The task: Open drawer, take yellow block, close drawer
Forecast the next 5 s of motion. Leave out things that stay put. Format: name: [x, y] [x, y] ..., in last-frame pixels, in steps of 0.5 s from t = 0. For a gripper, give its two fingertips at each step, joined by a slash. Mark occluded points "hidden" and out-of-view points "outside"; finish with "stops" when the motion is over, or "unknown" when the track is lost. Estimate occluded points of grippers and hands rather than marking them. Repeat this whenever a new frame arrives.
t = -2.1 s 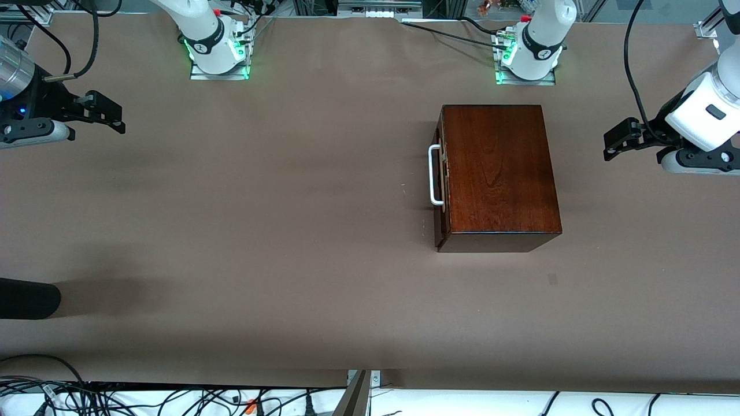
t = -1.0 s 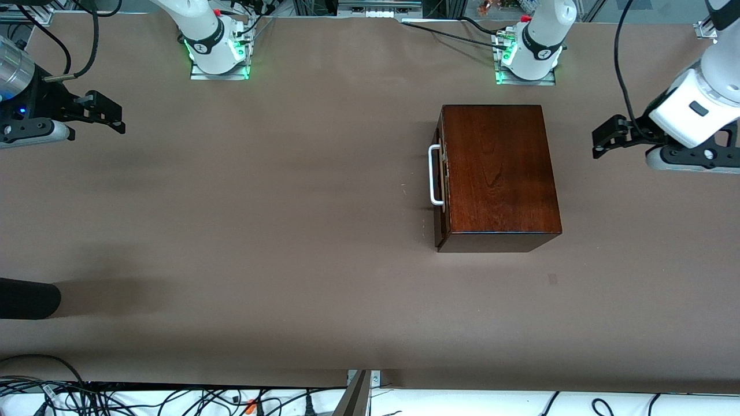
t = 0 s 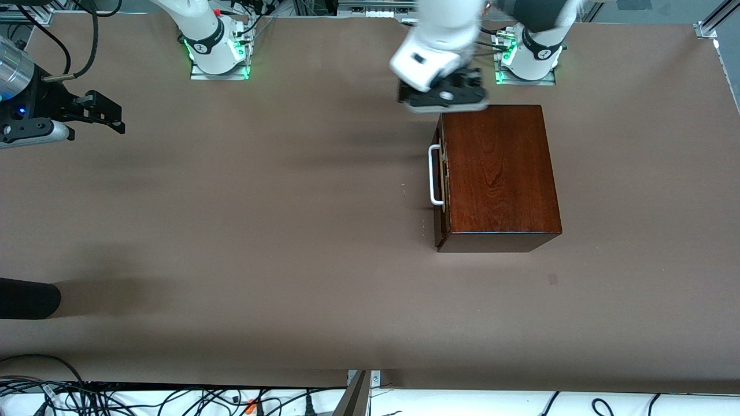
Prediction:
wooden drawer with white handle: [486, 177] [486, 177] [486, 177] [486, 177] [486, 177] [486, 177] [486, 177] [483, 177] [474, 177] [466, 177] [457, 177]
robot's left gripper: [413, 108]/[456, 106] [384, 120]/[423, 118] [384, 150]/[419, 147] [393, 162]/[425, 159] [400, 169]/[431, 166] [402, 174]/[433, 172] [403, 175]/[433, 174] [400, 176]/[431, 174] [391, 175]/[422, 173] [382, 175]/[413, 173] [373, 174]/[404, 173]

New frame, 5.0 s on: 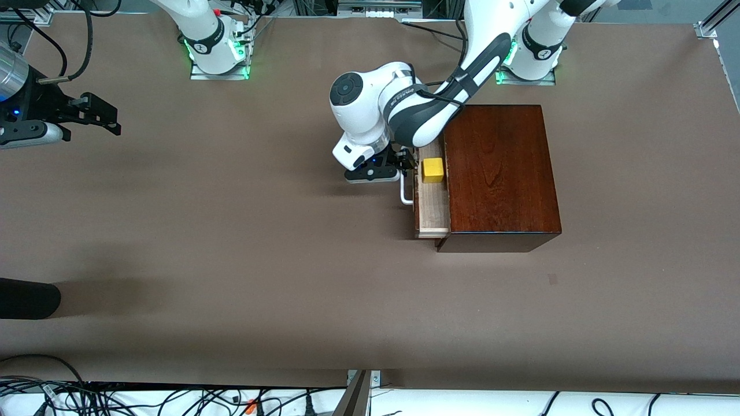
wooden drawer with white handle: [457, 177] [449, 177] [435, 177] [432, 177] [429, 177] stops
yellow block: [432, 170] [424, 170] [411, 170] [408, 170] [405, 171] stops
robot's left gripper: [372, 174]/[403, 172] [364, 173]/[395, 172] [351, 173]/[382, 171] [341, 171]/[373, 170] [341, 167]/[376, 165] [413, 148]/[457, 146] [496, 153]/[541, 151] [584, 148]/[629, 149] [600, 148]/[647, 149] [604, 147]/[652, 152] [604, 147]/[652, 152]
robot's right gripper: [70, 136]/[116, 131] [70, 136]/[116, 131] [70, 136]/[116, 131] [70, 136]/[116, 131] [70, 136]/[116, 131] [71, 138]/[117, 133] [92, 150]/[137, 143] [151, 150]/[189, 128] [270, 139]/[298, 106] [374, 163]/[387, 130] [388, 170]/[393, 138]

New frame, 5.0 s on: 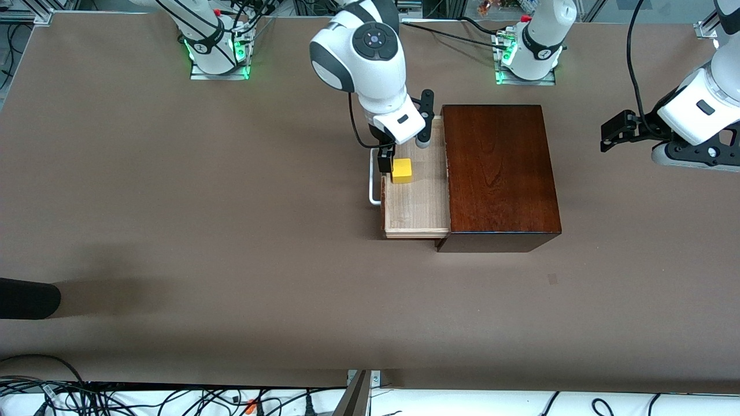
yellow block: [401, 171] [401, 171] [401, 171] [401, 171] [401, 171] [399, 163] [378, 166] [315, 176] [246, 181] [203, 184] [196, 192]
robot's left gripper: [604, 147]/[652, 152] [603, 147]/[651, 152] [603, 147]/[651, 152] [603, 147]/[651, 152] [603, 147]/[651, 152] [602, 147]/[650, 152] [601, 147]/[649, 152] [585, 144]/[632, 152] [517, 129]/[561, 146] [428, 113]/[464, 138] [365, 107]/[386, 137]
robot's right gripper: [389, 170]/[393, 138] [398, 170]/[399, 140] [399, 177]/[399, 149] [401, 181]/[401, 153] [400, 180]/[400, 159] [399, 171]/[399, 154] [384, 168]/[387, 148] [309, 182]/[320, 161] [228, 188]/[246, 168] [181, 182]/[203, 167] [179, 190]/[200, 181]

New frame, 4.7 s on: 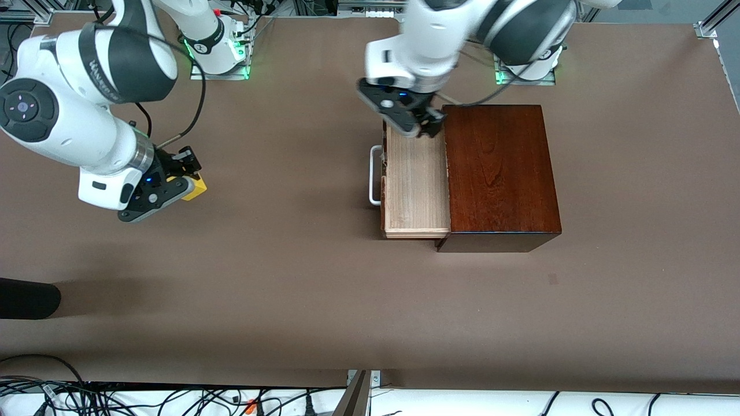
wooden drawer with white handle: [425, 177] [425, 177] [425, 177] [425, 177] [432, 177] [442, 177] [452, 177] [471, 177] [486, 177] stops
yellow block: [193, 187] [198, 195] [204, 203] [210, 212] stops
robot's left gripper: [390, 106]/[421, 133] [352, 111]/[364, 143] [351, 136]/[347, 167] [361, 149]/[356, 179] [375, 149]/[372, 179] [385, 150]/[383, 181] [404, 156]/[405, 188] [421, 157]/[424, 189] [438, 160]/[444, 192] [436, 162]/[442, 193] [392, 149]/[413, 173]
robot's right gripper: [173, 188]/[195, 176] [186, 194]/[206, 186] [190, 203]/[209, 199] [198, 214]/[216, 211] [198, 218]/[217, 215] [174, 226]/[207, 221] [141, 193]/[179, 185] [100, 164]/[144, 155] [87, 156]/[134, 148] [70, 148]/[117, 141] [73, 149]/[120, 142]

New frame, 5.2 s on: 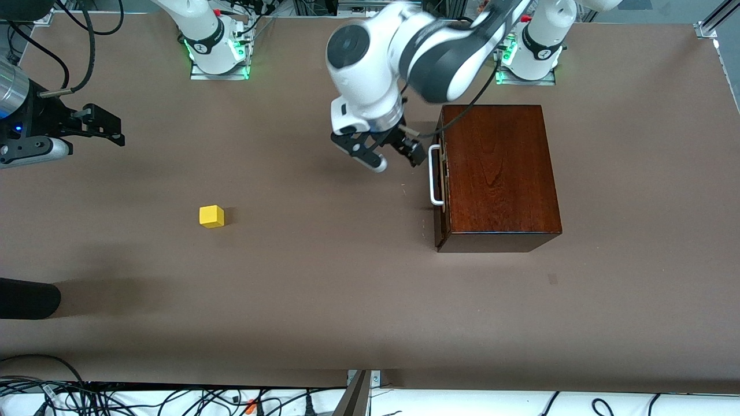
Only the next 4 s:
robot's left gripper: [385, 143]/[416, 161] [442, 152]/[487, 160] [544, 161]/[594, 167] [600, 167]/[649, 168] [602, 157]/[650, 160] [606, 148]/[653, 152] stops

